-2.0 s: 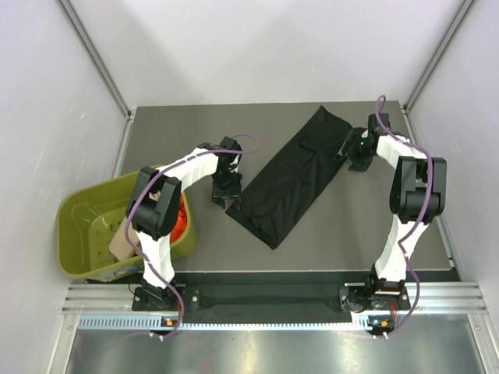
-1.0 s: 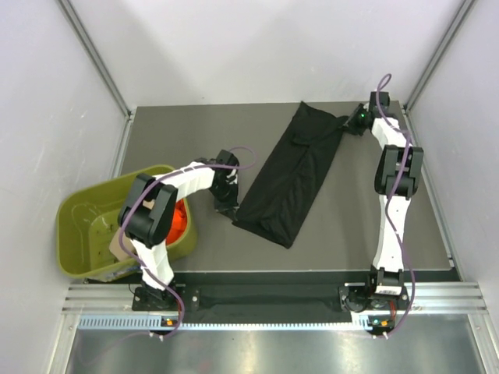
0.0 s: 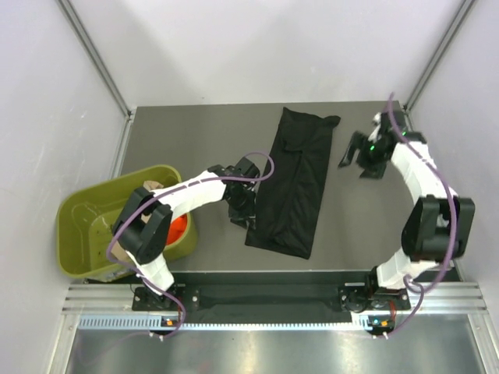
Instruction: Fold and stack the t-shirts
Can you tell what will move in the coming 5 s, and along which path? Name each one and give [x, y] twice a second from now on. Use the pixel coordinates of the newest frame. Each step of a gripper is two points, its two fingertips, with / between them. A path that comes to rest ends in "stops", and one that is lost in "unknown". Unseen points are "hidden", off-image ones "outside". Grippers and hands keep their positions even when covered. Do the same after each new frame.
robot's left gripper: [247, 227]/[255, 227] [243, 228]/[249, 227] [262, 226]/[270, 225] [274, 232]/[282, 232] [275, 236]/[284, 236] [283, 240]/[283, 240] [291, 243]/[291, 243] [278, 253]/[278, 253] [270, 246]/[282, 246] [234, 252]/[250, 249] [247, 252]/[259, 248]
robot's right gripper: [340, 167]/[359, 176] [312, 239]/[324, 243] [304, 246]/[314, 248] [302, 249]/[312, 250] [303, 253]/[309, 255] [307, 256]/[307, 256] [311, 260]/[311, 260] [314, 260]/[314, 260] [315, 261]/[315, 261] [321, 265]/[321, 265] [322, 266]/[322, 266]

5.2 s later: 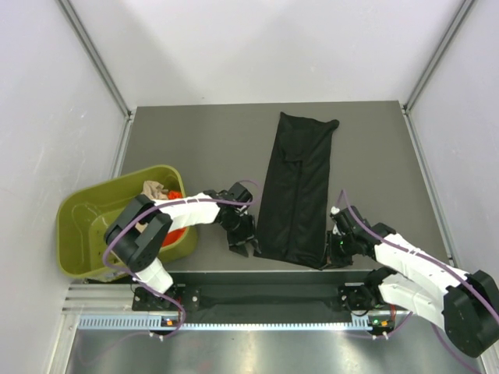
black t-shirt: [297, 191] [297, 191] [299, 174] [300, 168] [300, 164] stops
robot's left gripper: [249, 255]/[260, 251] [258, 253]/[258, 253] [272, 206]/[272, 206] [275, 174]/[275, 174] [277, 160]/[277, 160] [279, 158]/[279, 158] [281, 152]/[281, 152] [262, 159]/[273, 152] [253, 179]/[266, 173] [257, 192]/[271, 187] [259, 195]/[270, 191]
robot's right gripper: [322, 266]/[322, 266] [322, 265]/[322, 265] [328, 221]/[328, 221] [326, 188]/[326, 188] [328, 170]/[328, 170] [329, 168]/[329, 168] [330, 165]/[330, 165] [337, 144]/[351, 150] [329, 192]/[343, 200] [324, 202]/[333, 208] [321, 204]/[327, 209]

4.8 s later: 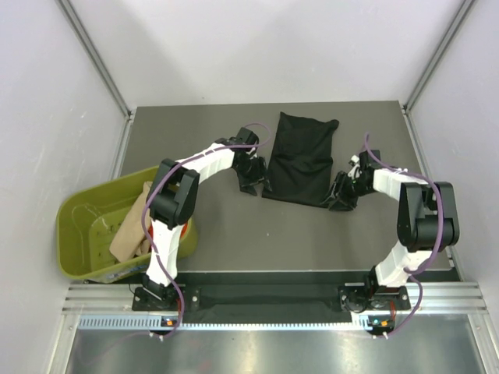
black t-shirt: [300, 161] [300, 161] [300, 162] [296, 173] [285, 206] stops
robot's left gripper: [257, 195]/[271, 190] [259, 196]/[272, 192] [266, 197]/[267, 197] [265, 216]/[265, 216] [243, 251]/[257, 252] [239, 208]/[252, 206] [250, 206]/[261, 204] [259, 202]/[259, 202] [256, 196]/[257, 195] [257, 173]/[263, 171] [264, 164]/[274, 162]
robot's right gripper: [322, 203]/[329, 208] [321, 203]/[327, 207] [323, 203]/[326, 205] [325, 216]/[325, 216] [322, 238]/[334, 241] [317, 202]/[326, 204] [312, 198]/[319, 199] [313, 196]/[313, 196] [310, 193]/[314, 194] [313, 156]/[319, 158] [307, 158]/[308, 159]

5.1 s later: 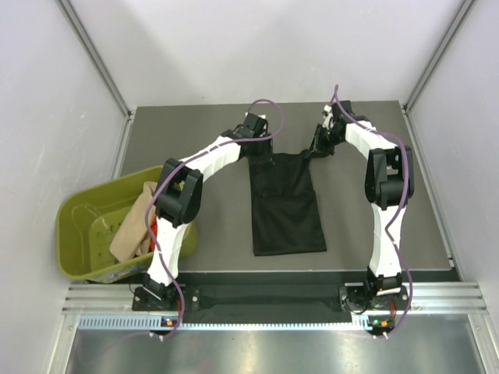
robot's left gripper: [263, 164]/[273, 162] [261, 169]/[269, 168] [262, 167]/[270, 167] [259, 169]/[268, 168] [251, 161]/[261, 160] [253, 213]/[264, 213] [253, 248]/[266, 244] [251, 253]/[265, 247] [249, 255]/[262, 248] [250, 256]/[263, 251] [256, 253]/[265, 249]
robot's right gripper: [306, 157]/[307, 158] [303, 155]/[304, 156] [296, 157]/[297, 157] [297, 148]/[300, 150] [300, 135]/[309, 140] [318, 190]/[339, 196] [324, 237]/[339, 243] [320, 240]/[331, 245] [318, 240]/[324, 243] [320, 243]/[320, 243] [320, 242]/[320, 242]

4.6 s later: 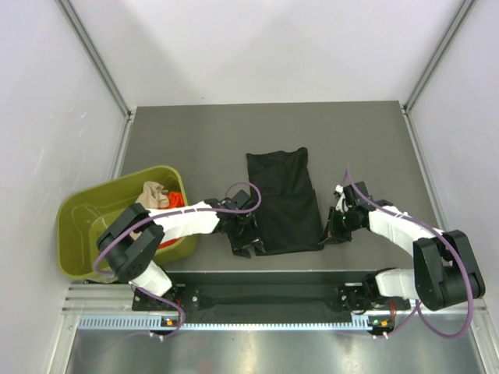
black t-shirt: [284, 204] [284, 204] [282, 211] [280, 218] [278, 208] [276, 197] [275, 192] stops
robot's left gripper: [251, 256]/[264, 250] [259, 252]/[261, 251] [257, 250]/[257, 250] [253, 265]/[253, 265] [251, 213]/[251, 213] [247, 181]/[247, 181] [246, 179]/[246, 179] [238, 164]/[250, 158] [252, 168]/[253, 168] [254, 172]/[254, 172] [243, 161]/[244, 161]
robot's right gripper: [320, 242]/[320, 242] [319, 242]/[319, 242] [317, 245]/[317, 245] [317, 254]/[317, 254] [309, 226]/[309, 226] [304, 184]/[304, 184] [303, 174]/[303, 174] [300, 157]/[310, 162] [300, 167]/[304, 168] [292, 172]/[293, 172] [294, 158]/[297, 159]

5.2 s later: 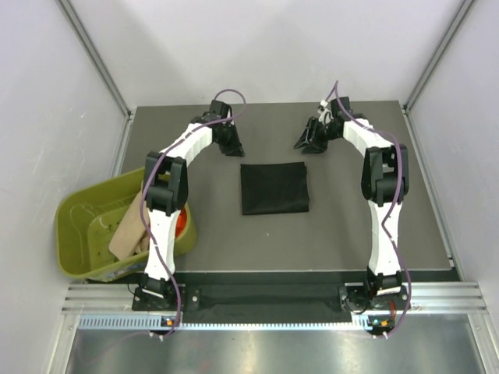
robot's left gripper: [243, 155]/[244, 154] [248, 170]/[249, 170] [245, 178]/[246, 177] [245, 184]/[246, 184] [245, 184]/[246, 184] [255, 183]/[256, 183] [258, 202]/[259, 201] [254, 207]/[254, 207] stops
robot's right gripper: [295, 148]/[302, 153] [295, 166]/[296, 166] [298, 177]/[300, 178] [281, 207]/[282, 207] [291, 200]/[291, 200] [293, 217]/[293, 217] [273, 192]/[273, 192] [279, 214]/[279, 214] [283, 198]/[284, 199] [306, 197]/[310, 199] [301, 164]/[317, 170]

